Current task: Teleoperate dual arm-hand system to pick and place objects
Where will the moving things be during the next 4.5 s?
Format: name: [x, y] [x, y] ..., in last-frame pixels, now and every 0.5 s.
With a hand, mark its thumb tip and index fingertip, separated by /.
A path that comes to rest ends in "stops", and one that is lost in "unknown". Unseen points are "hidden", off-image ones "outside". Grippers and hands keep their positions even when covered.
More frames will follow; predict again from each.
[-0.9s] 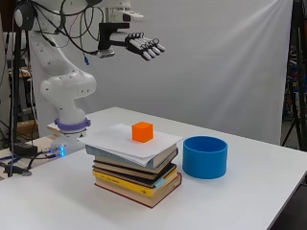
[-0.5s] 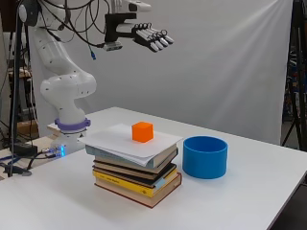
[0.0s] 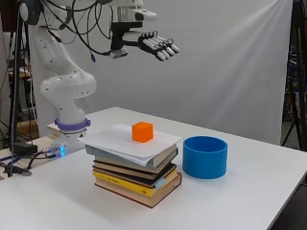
orange cube: [142, 132] [142, 132] [142, 132] [136, 131] [156, 105] [183, 74] [195, 79] [196, 109] [212, 124] hidden
five-fingered robot hand: [159, 47]/[178, 51] [144, 63]/[160, 68] [146, 101]/[164, 105] [138, 120]/[150, 125] [158, 99]/[168, 102] [185, 69]/[196, 69] [197, 75]/[209, 76] [198, 106]/[211, 110] [210, 115]/[225, 120] [214, 75]/[230, 79]

